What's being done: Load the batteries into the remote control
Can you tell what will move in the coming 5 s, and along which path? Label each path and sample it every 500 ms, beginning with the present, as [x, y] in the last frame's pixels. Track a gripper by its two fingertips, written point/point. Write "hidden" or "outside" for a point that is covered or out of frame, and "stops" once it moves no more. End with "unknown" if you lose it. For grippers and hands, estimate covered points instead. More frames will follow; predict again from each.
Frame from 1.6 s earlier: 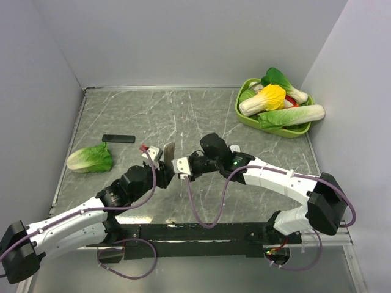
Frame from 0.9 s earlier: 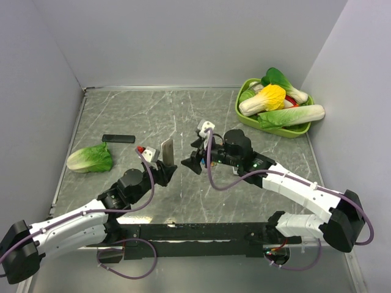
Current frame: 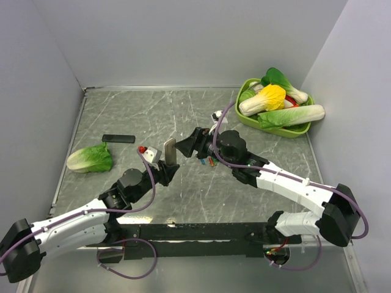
robot's right gripper: [176, 144]/[188, 143] [174, 140]/[185, 142] [172, 143]/[180, 145] [171, 140]/[178, 142] [169, 141]/[176, 143] [167, 142]/[172, 144] [165, 144]/[171, 146] [166, 143]/[173, 145] [167, 152]/[179, 145] [162, 151]/[174, 142] [163, 156]/[171, 149]

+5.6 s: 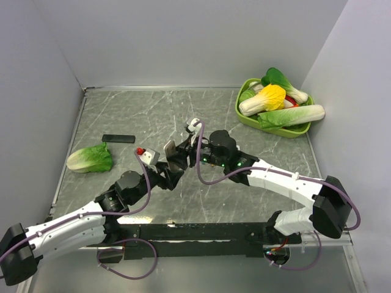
beige remote control: [173, 156] [173, 156] [172, 156] [169, 156] [167, 156] [165, 155] stops
robot's left gripper: [170, 163]/[183, 170] [173, 164]/[183, 170] [179, 166]/[181, 167] [172, 163]/[175, 164] stops
robot's right gripper: [168, 157]/[174, 149] [170, 161]/[176, 152] [170, 157]/[176, 150] [174, 148]/[188, 143] [169, 147]/[181, 150] [166, 146]/[173, 149] [165, 146]/[170, 149] stops

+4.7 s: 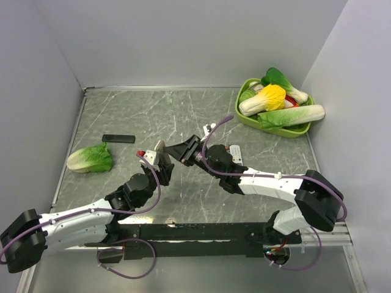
robot's left gripper: [169, 162]/[173, 164] [169, 162]/[173, 163] [169, 162]/[173, 164] [168, 163]/[172, 164] [169, 162]/[173, 164] [169, 162]/[173, 163] [169, 162]/[173, 163] [168, 162]/[172, 163] [163, 160]/[167, 161] [161, 162]/[165, 163] [162, 159]/[166, 160]
robot's right gripper: [165, 148]/[168, 150] [164, 147]/[167, 149] [164, 148]/[167, 149] [165, 147]/[170, 149] [165, 146]/[170, 149] [164, 146]/[170, 148] [163, 146]/[169, 148] [162, 146]/[167, 147] [159, 146]/[164, 146] [161, 149]/[164, 149] [172, 166]/[175, 166]

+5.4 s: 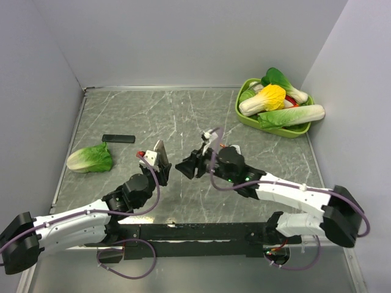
beige remote control: [162, 154] [176, 152] [182, 157] [185, 159] [186, 159] [187, 160] [186, 160] [184, 159] [182, 158] [180, 161] [177, 164]
beige battery cover: [163, 153] [177, 151] [184, 156] [186, 158] [187, 159] [189, 159] [188, 159] [186, 158] [184, 158] [182, 161] [180, 165]
robot's left gripper: [166, 162]/[170, 163] [181, 164]/[184, 166] [186, 171]/[189, 173] [189, 172]/[192, 174] [190, 173]/[193, 176] [190, 174]/[193, 176] [189, 174]/[192, 177] [188, 173]/[191, 176] [185, 173]/[189, 175] [181, 176]/[185, 178] [177, 180]/[180, 183]
robot's right gripper: [176, 165]/[183, 160] [190, 184]/[193, 162] [191, 182]/[192, 157] [190, 174]/[191, 153] [189, 173]/[190, 152] [188, 173]/[189, 152] [187, 171]/[188, 154] [186, 170]/[188, 151] [184, 170]/[184, 150] [181, 168]/[180, 155] [181, 167]/[180, 161]

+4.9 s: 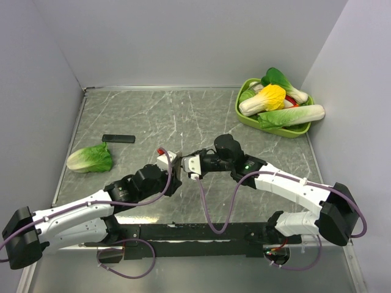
beige remote control: [178, 165] [176, 164] [175, 158] [173, 156] [162, 159] [166, 164] [169, 168] stops
beige battery cover: [180, 165] [180, 166] hidden [188, 165] stops
robot's left gripper: [178, 180]/[181, 182] [175, 179]/[179, 182] [173, 171]/[177, 173] [176, 169]/[180, 171] [168, 171]/[171, 172] [175, 176]/[178, 178] [176, 180]/[178, 182] stops
robot's right gripper: [180, 167]/[180, 160] [181, 166]/[181, 163] [185, 177]/[185, 174] [193, 173]/[194, 163] [203, 162]/[214, 154] [204, 160]/[220, 152] [207, 158]/[219, 153] [202, 152]/[207, 150] [198, 156]/[202, 154] [200, 157]/[202, 156] [203, 160]/[203, 160]

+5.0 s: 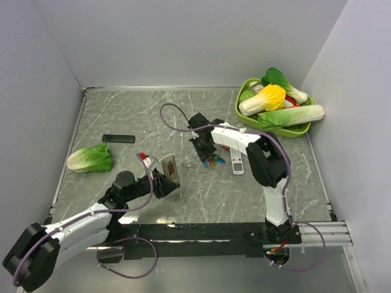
blue battery: [205, 164] [196, 164] [185, 162] [171, 160] hidden hidden hidden hidden hidden hidden hidden
robot's left gripper: [177, 182]/[179, 184] [178, 180]/[180, 182] [180, 176]/[182, 178] [180, 175]/[182, 177] [180, 175]/[182, 177] [179, 176]/[181, 178] [175, 176]/[178, 178] [174, 176]/[177, 178] [175, 176]/[178, 178] [178, 178]/[180, 179] [179, 177]/[182, 178]
robot's right gripper: [203, 160]/[203, 160] [196, 153]/[196, 153] [183, 156]/[183, 156] [172, 156]/[172, 156] [169, 155]/[169, 155] [168, 156]/[168, 156] [167, 157]/[167, 157] [165, 158]/[166, 157] [166, 157]/[168, 156] [168, 157]/[170, 155] [168, 156]/[172, 154]

